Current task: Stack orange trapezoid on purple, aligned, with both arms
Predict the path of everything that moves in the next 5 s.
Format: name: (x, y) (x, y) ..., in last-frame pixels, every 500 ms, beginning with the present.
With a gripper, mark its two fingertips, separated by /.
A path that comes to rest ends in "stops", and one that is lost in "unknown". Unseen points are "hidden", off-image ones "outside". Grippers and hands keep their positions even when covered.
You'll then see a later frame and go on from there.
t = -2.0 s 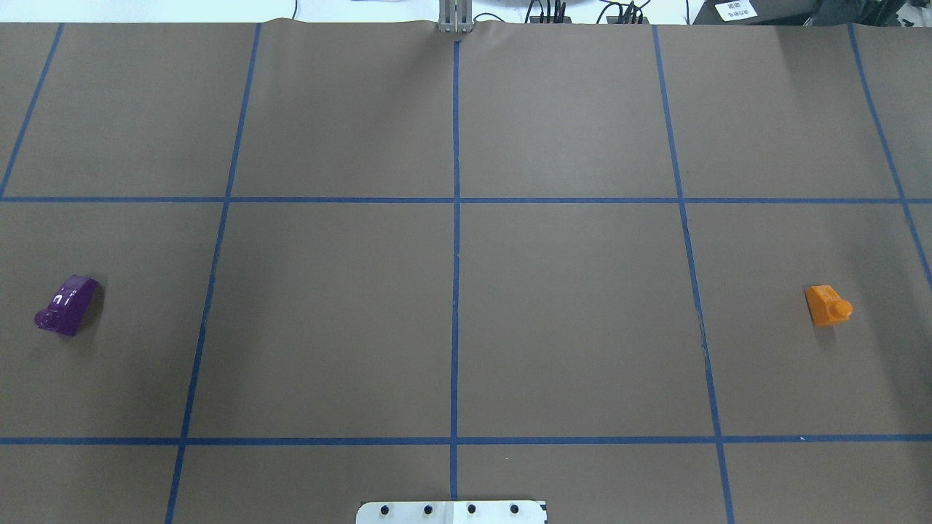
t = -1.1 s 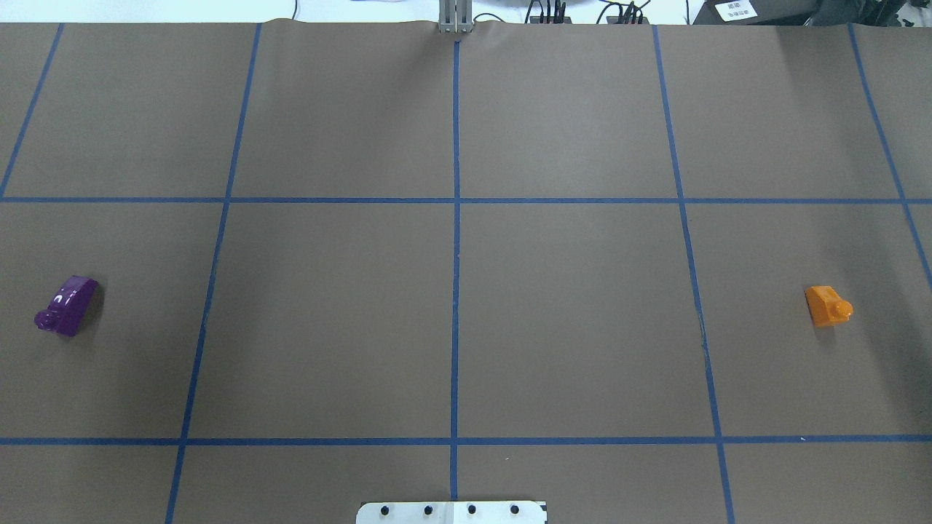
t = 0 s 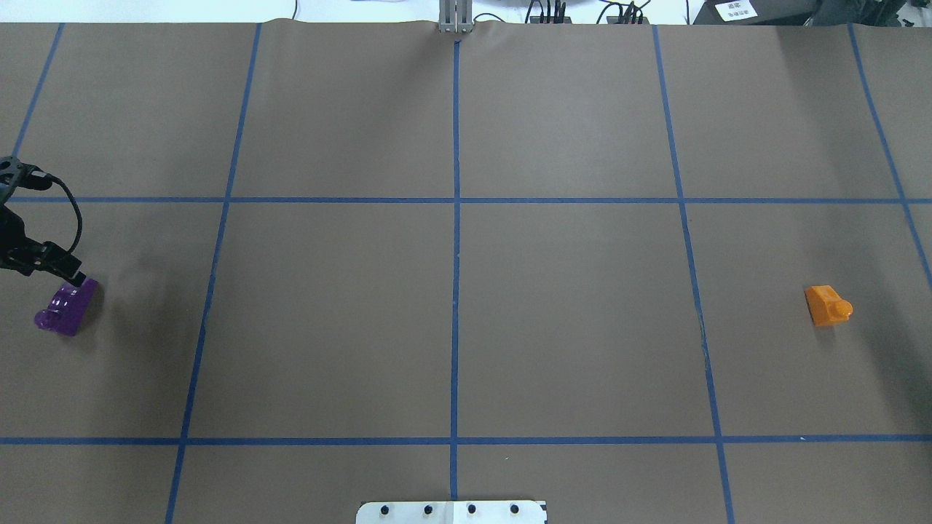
purple block: (67, 306) (68, 305) (69, 305) (101, 282) (277, 246) (406, 256) (444, 262) (449, 270) (454, 277) stops
robot's left gripper: (35, 276)/(81, 287) (42, 302)/(85, 315) (41, 328)/(62, 333) (87, 303)/(107, 304) (262, 277)/(283, 276) (413, 275)/(434, 275) (437, 286)/(457, 285) (441, 291)/(461, 291) (443, 295)/(464, 295) (437, 297)/(473, 297) (431, 275)/(482, 274)
robot's right gripper: outside outside (927, 250)/outside (923, 249)/outside (921, 244)/outside (920, 243)/outside (920, 243)/outside (921, 244)/outside (920, 244)/outside (916, 244)/outside (869, 252)/(918, 243)

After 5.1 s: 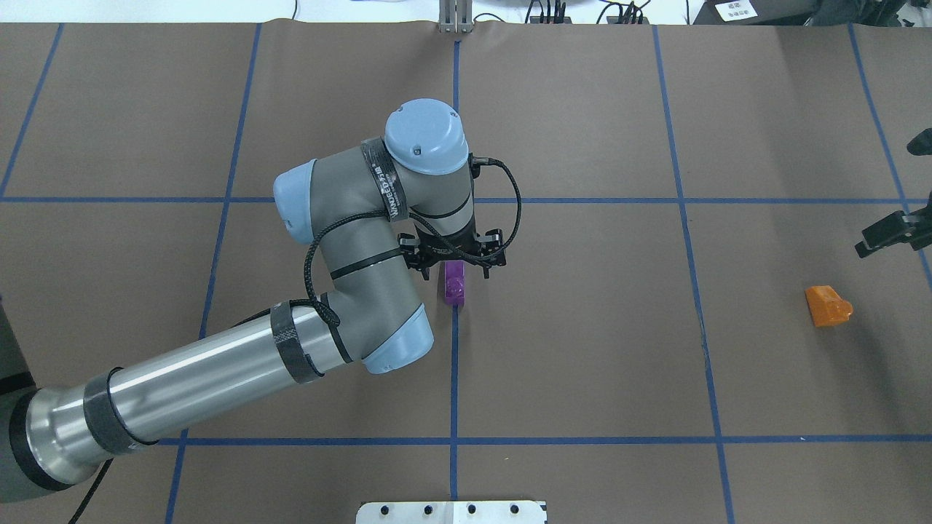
orange trapezoid block: (827, 306) (827, 306) (827, 306) (826, 302) (823, 296) (792, 276) (584, 291) (498, 299) (462, 291) (452, 284) (453, 277)
robot's left gripper: (430, 274)/(483, 273) (428, 271)/(484, 270) (428, 271)/(484, 269) (428, 272)/(484, 270) (427, 271)/(483, 268) (394, 264)/(450, 264) (320, 265)/(375, 272) (280, 264)/(333, 275) (271, 265)/(323, 276) stops
robot's right gripper: (860, 253)/(909, 246) (812, 276)/(862, 272) (806, 302)/(855, 297) (807, 313)/(847, 308) (809, 309)/(826, 307) (712, 278)/(731, 279) (538, 300)/(559, 302) (450, 309)/(472, 310) (445, 299)/(466, 299) (439, 292)/(460, 292) (442, 281)/(463, 281)

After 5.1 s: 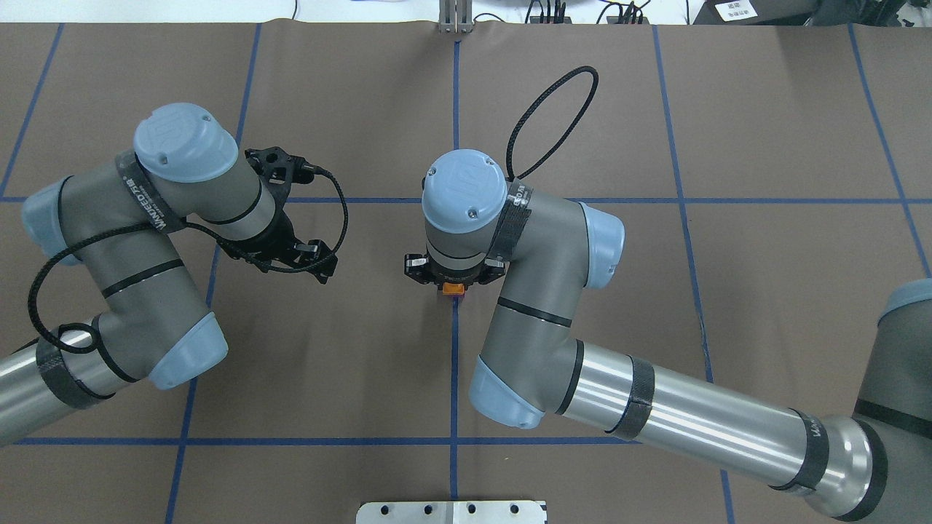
robot's left gripper: (271, 266)/(324, 277) (271, 267)/(324, 277) (271, 268)/(324, 279) (271, 269)/(324, 279) (272, 269)/(325, 280) (273, 268)/(326, 279) (274, 268)/(327, 278) (274, 267)/(327, 278) (274, 264)/(327, 275) (202, 248)/(257, 261) (21, 215)/(74, 236)
robot's right gripper: (442, 281)/(463, 281) (446, 280)/(466, 281) (448, 283)/(469, 283) (450, 284)/(470, 284) (449, 283)/(469, 284) (446, 284)/(466, 286) (446, 285)/(465, 288) (446, 283)/(466, 287) (431, 266)/(484, 277) (535, 231)/(590, 246) (729, 202)/(784, 205)

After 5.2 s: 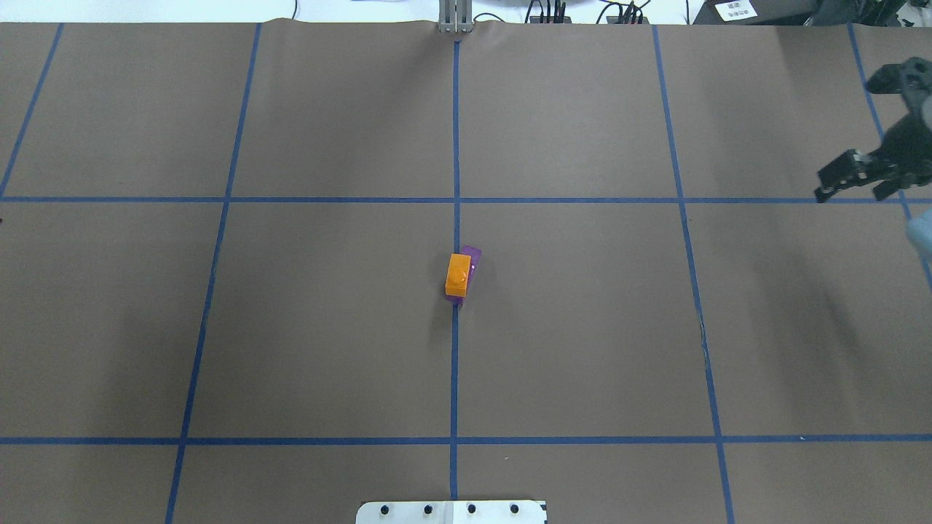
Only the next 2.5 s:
robot's right gripper: (812, 199)/(866, 197) outside outside outside outside outside

